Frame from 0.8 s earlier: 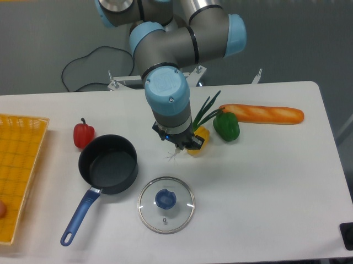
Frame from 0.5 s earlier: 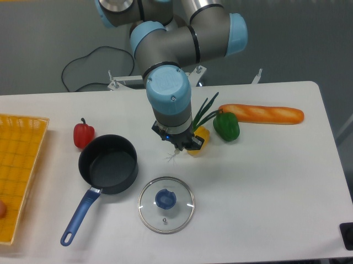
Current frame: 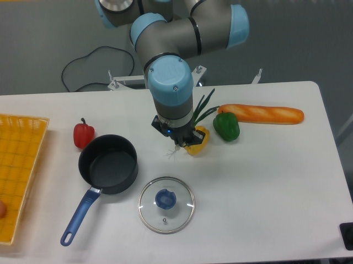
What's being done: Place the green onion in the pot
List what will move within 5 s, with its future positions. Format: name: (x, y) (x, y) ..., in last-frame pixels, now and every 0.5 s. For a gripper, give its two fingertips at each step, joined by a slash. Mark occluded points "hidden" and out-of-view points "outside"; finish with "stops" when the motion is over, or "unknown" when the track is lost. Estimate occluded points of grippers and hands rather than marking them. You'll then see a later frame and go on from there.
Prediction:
green onion: (195, 120) (178, 124) (161, 123) (145, 123) (138, 132) (131, 141) (125, 150) (122, 155) (119, 159) (117, 162) (117, 164)
gripper: (182, 143)/(179, 142) (169, 145)/(166, 144) (150, 142)/(146, 141) (139, 143)/(135, 143) (142, 149)/(138, 149) (144, 158)/(139, 158) (143, 167)/(139, 168) (141, 176)/(136, 177) (134, 178)/(128, 179) (130, 184)/(124, 185) (129, 185)/(123, 186)

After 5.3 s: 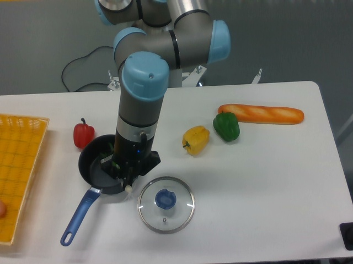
green onion: (117, 164) (115, 163) (113, 165) (111, 166) (111, 166) (111, 167) (116, 185) stops
gripper: (130, 186)/(124, 187) (126, 184)/(119, 185) (125, 186)/(117, 187) (120, 188)/(113, 189) (119, 189)/(112, 190) (117, 190)/(109, 191) (120, 190)/(105, 191) (121, 189)/(105, 190) (142, 184)/(114, 184) (161, 178)/(127, 173) (184, 175)/(152, 165)

